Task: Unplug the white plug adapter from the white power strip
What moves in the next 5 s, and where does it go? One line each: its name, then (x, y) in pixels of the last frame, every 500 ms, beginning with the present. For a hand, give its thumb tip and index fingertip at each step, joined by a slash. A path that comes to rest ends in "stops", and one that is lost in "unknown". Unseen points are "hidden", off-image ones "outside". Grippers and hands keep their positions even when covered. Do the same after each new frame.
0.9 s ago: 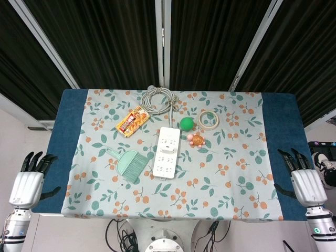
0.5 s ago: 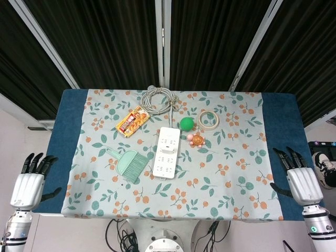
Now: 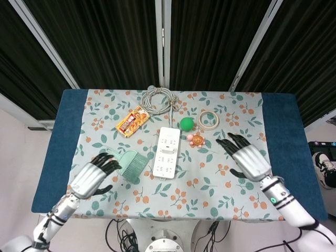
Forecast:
left hand: (112, 186)/(121, 167) (145, 183)/(158, 168) (150, 185)/(164, 172) (153, 185)/(166, 172) (154, 186)/(167, 172) (155, 187)/(168, 172) (156, 187)/(168, 173) (156, 187)/(169, 172) stops
right hand: (230, 170)/(216, 140) (186, 156)/(165, 132) (178, 154)/(159, 135) (173, 155)/(158, 138) (171, 155)/(158, 141) (171, 155)/(158, 142) (172, 155)/(160, 143) (173, 154)/(162, 142) stops

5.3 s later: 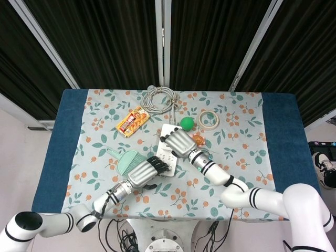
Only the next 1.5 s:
white plug adapter: (169, 147) (172, 145) (183, 145) (194, 158)
left hand: (157, 185)/(170, 170) (158, 185)/(170, 170) (156, 182)/(168, 165) (140, 171)/(148, 151)
right hand: (172, 152)/(161, 140) (177, 151)/(167, 139) (188, 151)/(180, 138) (199, 162)/(192, 149)

